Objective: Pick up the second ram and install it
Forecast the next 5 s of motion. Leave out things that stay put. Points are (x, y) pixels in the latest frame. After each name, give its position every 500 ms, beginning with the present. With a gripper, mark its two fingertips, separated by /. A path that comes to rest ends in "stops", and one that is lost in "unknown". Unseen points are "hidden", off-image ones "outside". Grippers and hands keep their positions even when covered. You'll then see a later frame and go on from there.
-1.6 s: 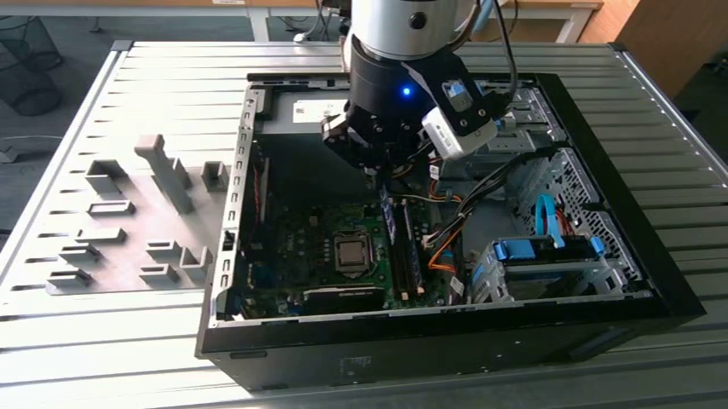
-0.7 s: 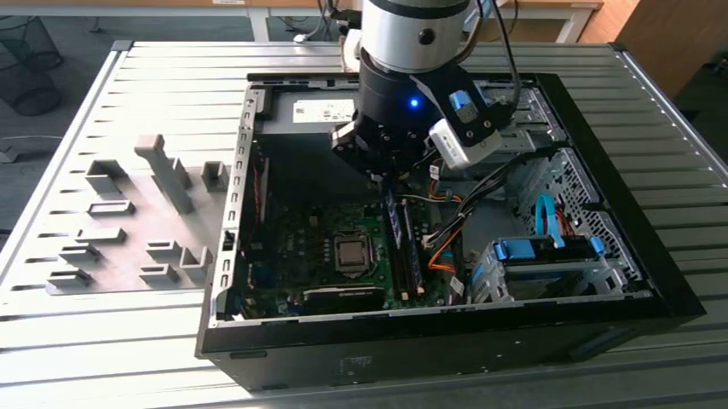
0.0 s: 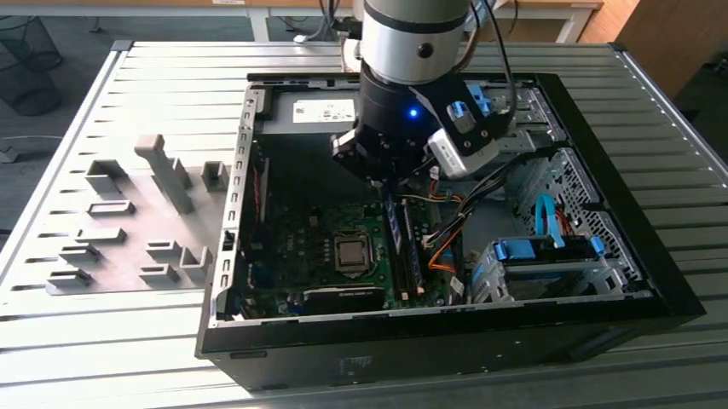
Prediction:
RAM stick: (392, 218) (392, 222) (393, 225) (394, 229) (395, 232) (396, 234) stops
gripper: (388, 201)/(384, 201) (387, 206)/(384, 206) (388, 211)/(385, 211) (390, 216)/(386, 216) (392, 220)/(388, 220) (392, 222)/(388, 222) stops

